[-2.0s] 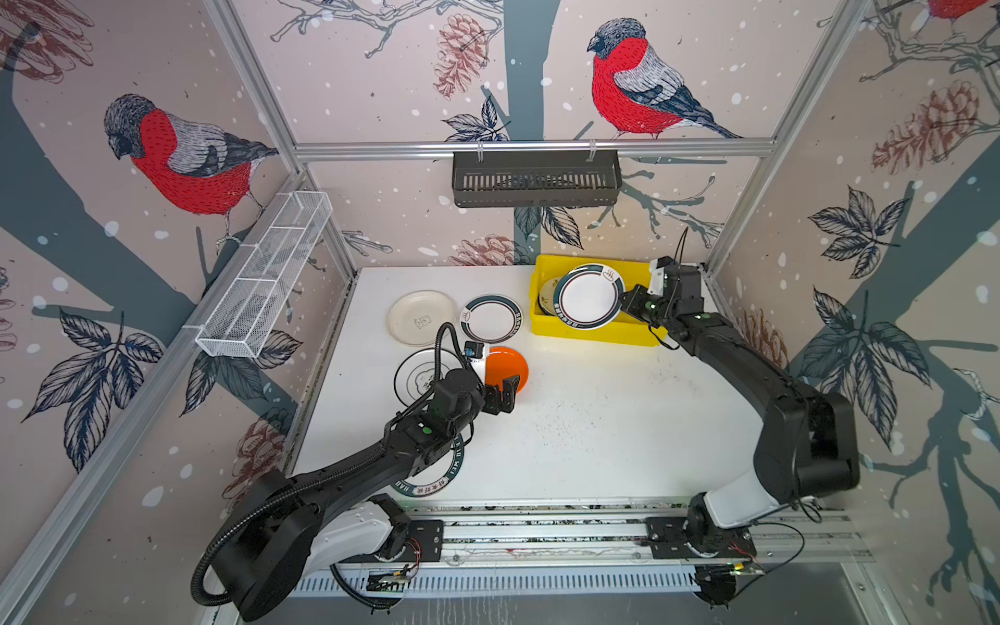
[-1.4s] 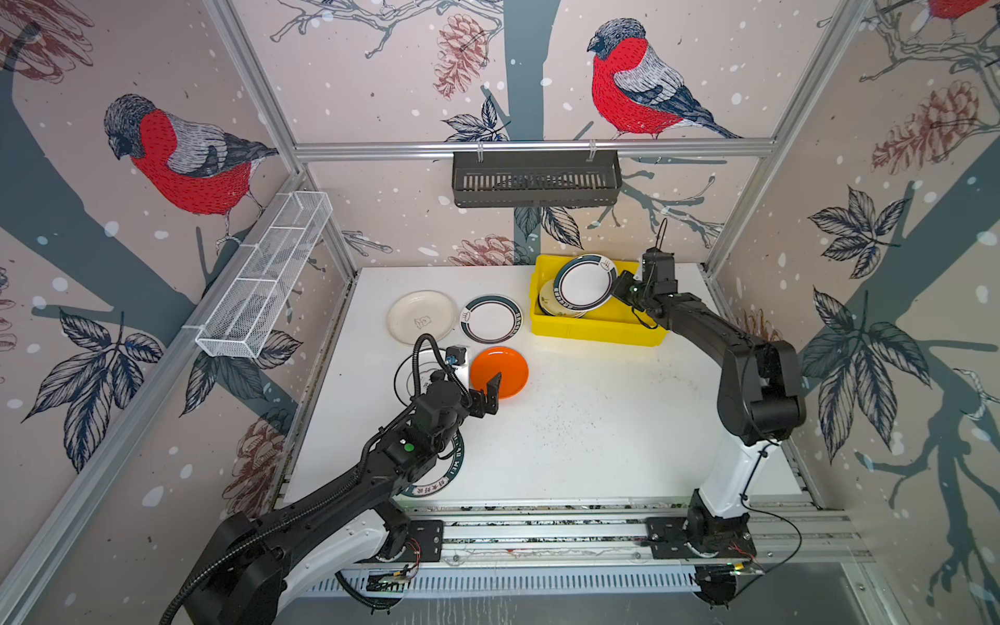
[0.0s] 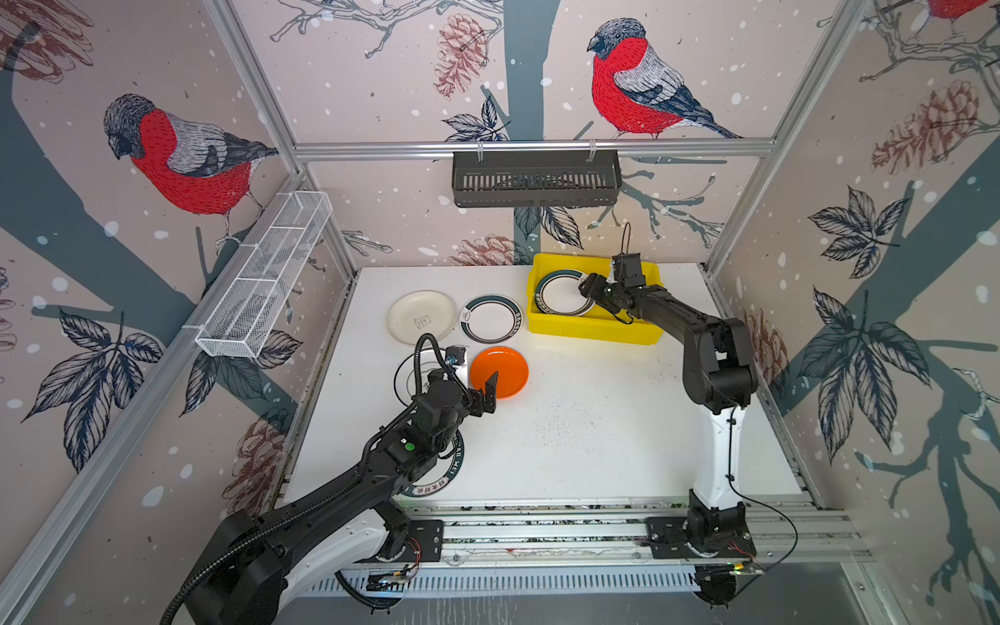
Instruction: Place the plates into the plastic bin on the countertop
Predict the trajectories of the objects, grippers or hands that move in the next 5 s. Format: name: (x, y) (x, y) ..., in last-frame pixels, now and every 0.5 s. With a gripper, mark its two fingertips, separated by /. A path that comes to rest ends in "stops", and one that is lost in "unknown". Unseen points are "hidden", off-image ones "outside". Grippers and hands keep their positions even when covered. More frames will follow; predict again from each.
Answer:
orange plate: (500, 372) (500, 372) (500, 372) (500, 372) (500, 372) (500, 372) (500, 372) (500, 372) (506, 370) (514, 369) (524, 370)
robot's left gripper: (457, 366)/(496, 373) (456, 366)/(496, 373) (458, 368)/(497, 373) (460, 377)/(497, 379) (468, 386)/(504, 384) (467, 394)/(497, 386) (466, 391)/(491, 381) (469, 387)/(491, 377) (480, 376)/(496, 369) (486, 373)/(496, 370) (497, 372)/(500, 370)
robot's right gripper: (583, 284)/(600, 295) (586, 279)/(613, 293) (610, 287)/(641, 300) (623, 312)/(658, 320) (611, 338)/(640, 338) (595, 346)/(618, 344) (591, 350)/(615, 350) (590, 351)/(613, 352) (588, 353)/(612, 354) stops

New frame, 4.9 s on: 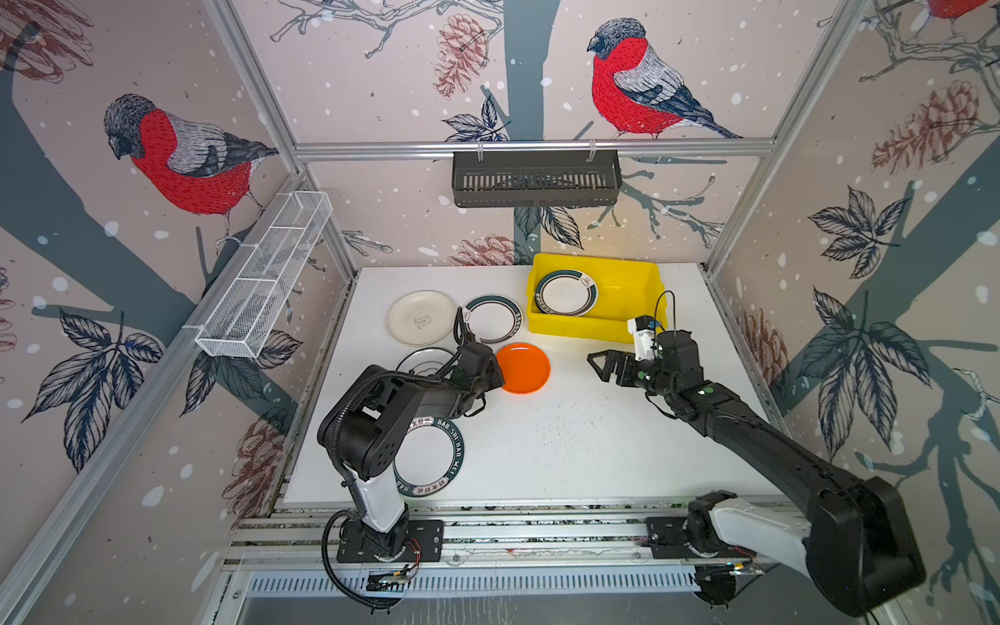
orange plate: (522, 369) (533, 377) (541, 366) (554, 366) (564, 367) (566, 369) (567, 348) (575, 302) (575, 287) (569, 291) (566, 292)
robot's left gripper: (495, 372)/(498, 371) (507, 371)/(509, 371) (513, 361)/(515, 361) (525, 361)/(526, 360) (538, 362)/(540, 362) (527, 360)/(548, 354) (500, 356)/(526, 348) (477, 341)/(509, 337) (463, 346)/(498, 344) (459, 345)/(494, 343) (454, 346)/(490, 343)
robot's right gripper: (589, 357)/(615, 360) (595, 356)/(622, 361) (590, 359)/(615, 364) (587, 364)/(599, 368) (586, 366)/(590, 367) (587, 365)/(589, 365) (591, 350)/(592, 351) (597, 299)/(598, 299) (598, 286)/(599, 287) (590, 286)/(594, 289) (573, 274)/(596, 285)

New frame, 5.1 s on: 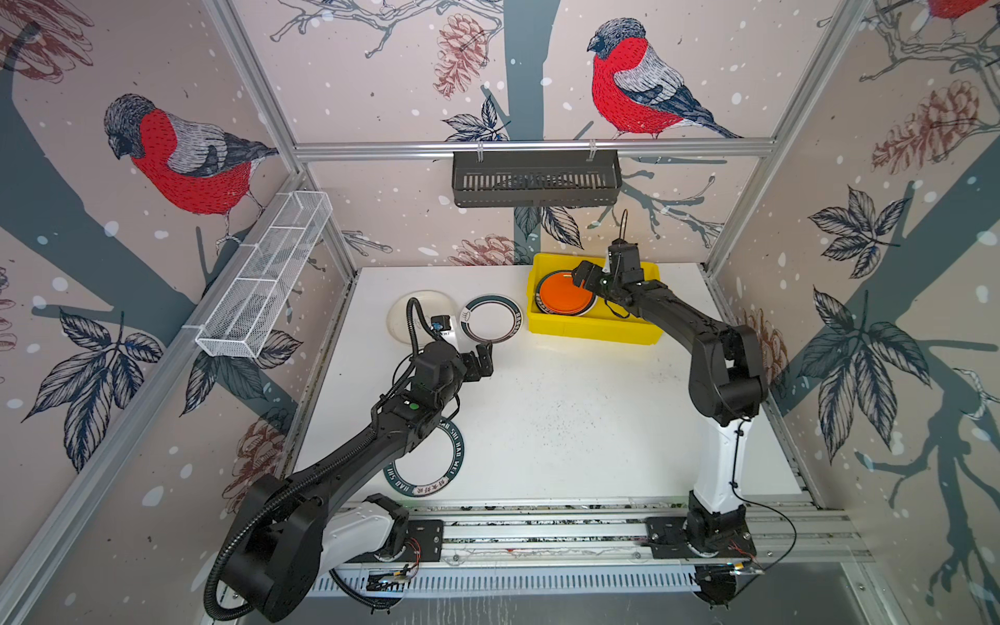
robot's left gripper: (454, 346)/(490, 343) (460, 350)/(495, 346) (461, 339)/(496, 332) (451, 330)/(477, 320) (461, 332)/(480, 323) (463, 332)/(481, 324) (463, 335)/(479, 328) (466, 336)/(478, 330) (469, 331)/(476, 328) (472, 328)/(474, 326) (473, 324)/(475, 323)
robot's right gripper: (575, 270)/(600, 283) (595, 279)/(625, 290) (610, 313)/(638, 320) (609, 335)/(634, 342) (611, 340)/(635, 346) (615, 341)/(639, 348) (618, 341)/(642, 350) stops

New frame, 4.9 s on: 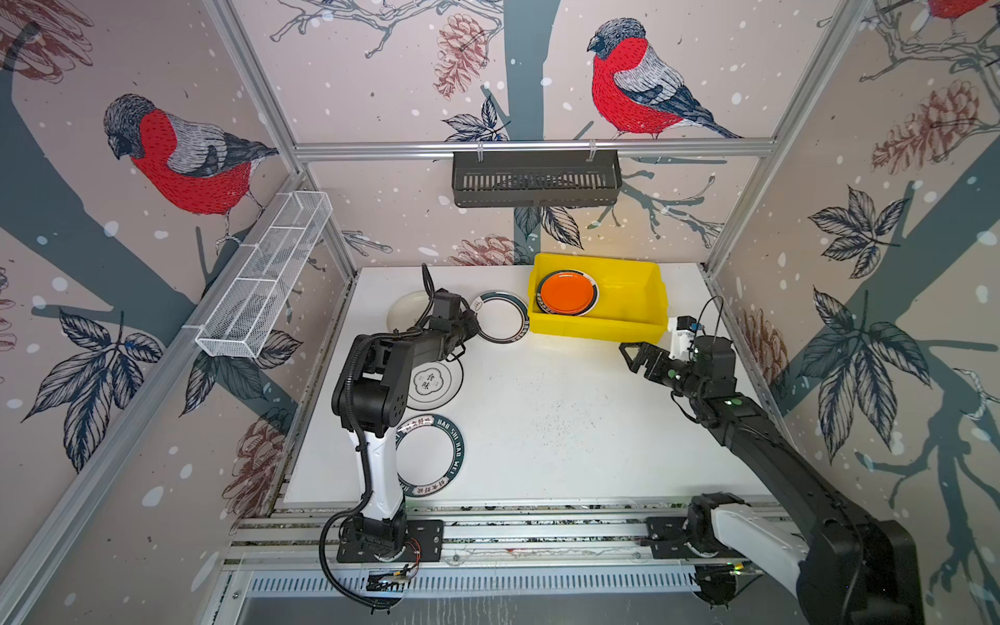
white plate with dark green rim: (498, 317) (496, 319) (504, 318) (529, 311) (558, 319) (567, 325) (564, 320) (562, 317) (568, 304) (577, 287) (573, 288)
robot's left gripper: (472, 325)/(474, 323) (472, 322)/(474, 321) (465, 318)/(467, 317) (487, 309)/(489, 308) (525, 316)/(527, 315) (532, 322)/(534, 321) (529, 323)/(531, 323) (509, 325)/(535, 317) (480, 319)/(507, 311) (453, 326)/(487, 319) (441, 333)/(477, 326)
robot's right gripper: (622, 346)/(647, 355) (621, 347)/(646, 356) (619, 349)/(641, 358) (604, 350)/(625, 356) (590, 347)/(611, 352) (593, 341)/(604, 344) (595, 333)/(595, 333) (592, 335)/(592, 335) (598, 307)/(599, 307) (606, 288)/(607, 288) (597, 293)/(598, 294)

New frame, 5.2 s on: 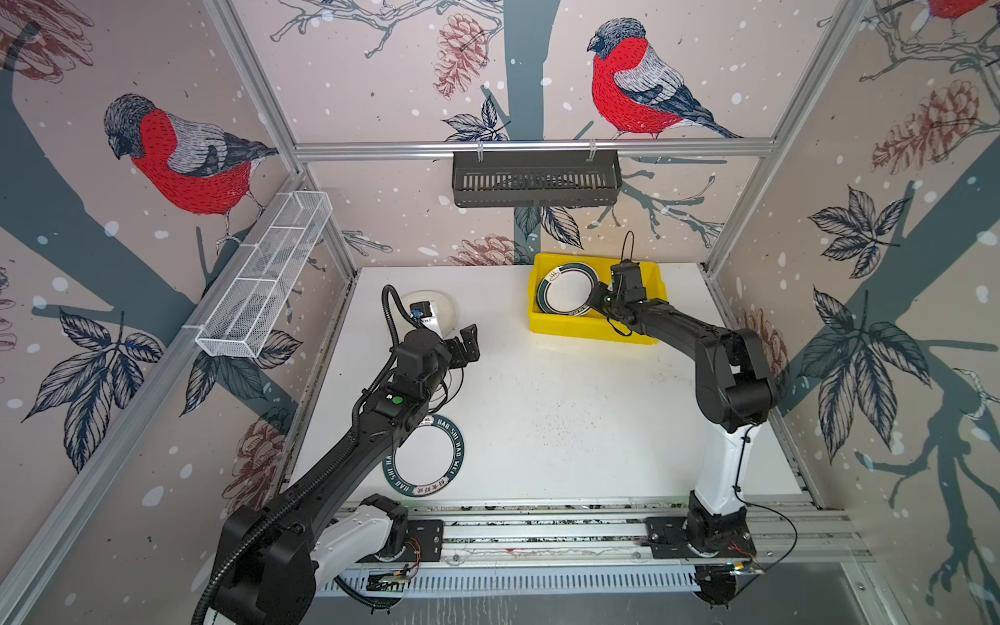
robot's left gripper: (437, 333)/(474, 327) (433, 331)/(471, 325) (424, 330)/(464, 324) (414, 335)/(450, 322) (405, 342)/(437, 325) (389, 340)/(418, 322) (384, 338)/(405, 324) (387, 340)/(401, 331) (388, 339)/(397, 333) (390, 336)/(396, 333) (392, 330)/(395, 328)
robot's right gripper: (593, 294)/(595, 295) (579, 283)/(605, 298) (604, 275)/(633, 290) (628, 300)/(659, 311) (644, 318)/(672, 330) (627, 329)/(654, 334) (621, 333)/(647, 337) stops

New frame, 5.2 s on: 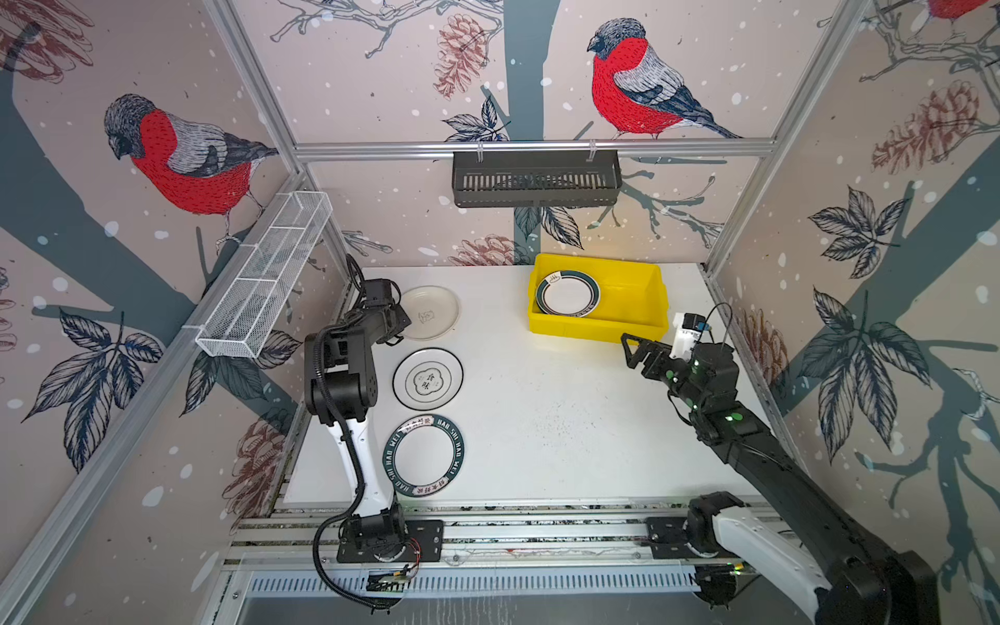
cream plate: (427, 312) (429, 316) (435, 313) (446, 311) (480, 323) (512, 331) (532, 331) (552, 330) (556, 333) stops
robot's left gripper: (394, 326)/(395, 325) (395, 330)/(397, 329) (401, 323)/(403, 322) (411, 326)/(412, 325) (446, 331)/(447, 330) (469, 334)/(471, 333) (496, 328)/(498, 328) (511, 328)/(513, 328) (513, 330)/(515, 330) (508, 328)/(521, 327) (490, 327)/(526, 326)
robot's right gripper: (623, 336)/(651, 344) (623, 337)/(651, 344) (623, 343)/(651, 352) (613, 355)/(639, 366) (585, 349)/(606, 358) (576, 343)/(592, 351) (582, 337)/(601, 342) (586, 338)/(605, 343) (590, 339)/(597, 341) (592, 340)/(592, 340) (603, 340)/(604, 340)

